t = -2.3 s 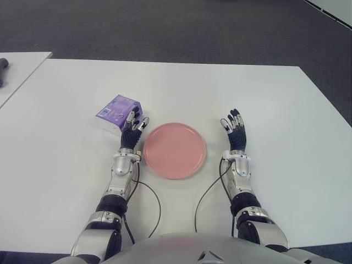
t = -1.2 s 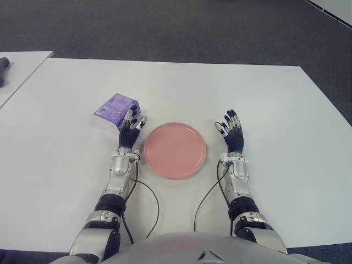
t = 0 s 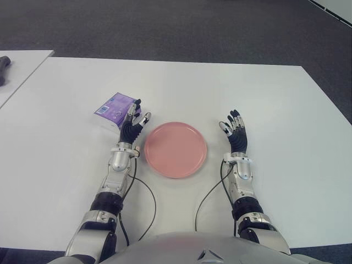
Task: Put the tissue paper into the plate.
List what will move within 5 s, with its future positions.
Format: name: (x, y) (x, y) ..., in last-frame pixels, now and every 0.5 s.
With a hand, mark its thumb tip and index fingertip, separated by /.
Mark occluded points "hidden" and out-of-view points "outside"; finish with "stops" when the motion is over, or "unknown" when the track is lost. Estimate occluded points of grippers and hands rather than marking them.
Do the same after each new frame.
left robot hand: (150, 113)/(139, 100) (147, 100)/(135, 82) (141, 91)/(118, 54) (126, 82)/(102, 42) (113, 77)/(92, 41) (119, 90)/(102, 62) (125, 104)/(112, 83) (129, 108)/(120, 90) (134, 102)/(124, 86) (133, 98)/(123, 82) (132, 95)/(121, 77)
right robot hand: (221, 123)/(235, 110) (220, 122)/(236, 111) (219, 121)/(234, 109) (215, 121)/(230, 108) (211, 121)/(227, 108) stops

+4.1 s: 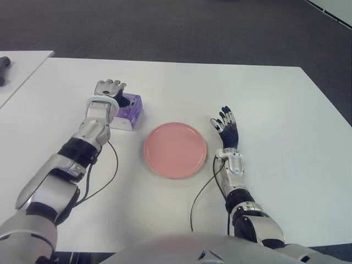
purple tissue pack: (123, 111) (123, 111) (123, 111) (123, 111) (123, 111) (123, 111) (123, 111) (123, 111) (123, 111) (118, 112) (113, 113)
left robot hand: (135, 101)/(125, 85) (133, 98)/(123, 81) (131, 95)/(120, 76) (131, 96)/(119, 77) (133, 103)/(124, 85) (138, 109)/(129, 91) (142, 112)/(131, 95) (143, 114)/(133, 97) (144, 116)/(134, 99) (139, 119)/(129, 99) (132, 122)/(123, 99)
right robot hand: (212, 119)/(226, 106) (212, 119)/(226, 106) (212, 119)/(226, 106) (212, 119)/(226, 106) (213, 118)/(226, 106) (212, 120)/(227, 107) (212, 121)/(228, 108) (213, 121)/(228, 108) (213, 120)/(228, 108) (213, 124)/(227, 110) (212, 127)/(227, 112)

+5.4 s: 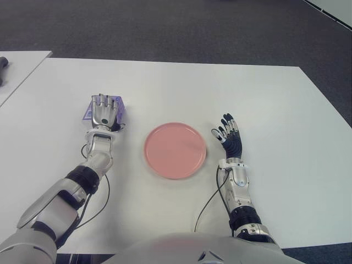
purple tissue pack: (105, 114) (99, 115) (98, 114) (97, 115) (98, 113) (99, 112) (101, 112) (104, 112) (107, 112) stops
left robot hand: (124, 125)/(115, 100) (119, 125)/(111, 100) (117, 124)/(109, 101) (117, 125)/(108, 101) (114, 122)/(111, 100) (115, 119)/(115, 100) (118, 118)/(117, 100) (122, 117)/(118, 98) (125, 116)/(119, 96) (127, 116)/(120, 95) (127, 115)/(121, 94)
right robot hand: (213, 130)/(228, 114) (215, 127)/(229, 113) (213, 132)/(228, 116) (210, 128)/(226, 113) (214, 129)/(230, 115) (215, 130)/(231, 116) (217, 130)/(232, 116) (219, 130)/(235, 115) (222, 129)/(239, 114) (225, 123)/(243, 106) (228, 112)/(247, 94)

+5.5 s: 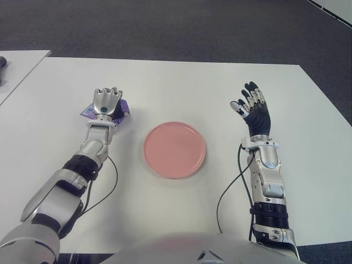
left robot hand: (127, 114)/(121, 92) (128, 115)/(122, 93) (129, 115)/(123, 94) (130, 115)/(124, 95) (131, 118)/(127, 97) stops
right robot hand: (232, 103)/(251, 82) (229, 84)/(248, 64) (218, 75)/(233, 58) (207, 65)/(219, 52) (201, 69)/(215, 58) (200, 72)/(215, 61) (201, 74)/(217, 63) (202, 76)/(216, 66) (202, 77)/(217, 67) (208, 92)/(222, 75) (214, 106)/(228, 84)

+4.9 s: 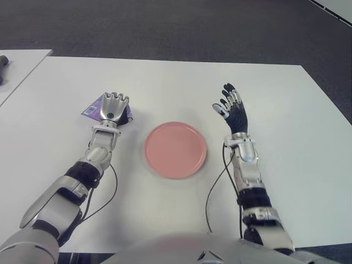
left robot hand: (132, 119)/(128, 98) (132, 118)/(128, 97) (133, 117)/(129, 96) (127, 113)/(118, 89) (118, 110)/(102, 80) (111, 106)/(90, 81) (110, 107)/(86, 88) (113, 109)/(92, 94) (115, 109)/(98, 96) (117, 107)/(101, 94) (120, 104)/(104, 90)
right robot hand: (214, 105)/(228, 84) (214, 109)/(228, 84) (215, 114)/(229, 84) stops

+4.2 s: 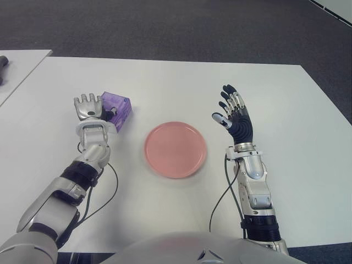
left robot hand: (115, 109)/(100, 96) (119, 106)/(102, 92) (122, 103)/(104, 88) (125, 101)/(107, 84) (126, 107)/(109, 92) (128, 113)/(112, 100) (129, 115)/(113, 101) (129, 116)/(114, 101) (128, 116)/(114, 101) (127, 121)/(114, 102) (127, 122)/(113, 102)

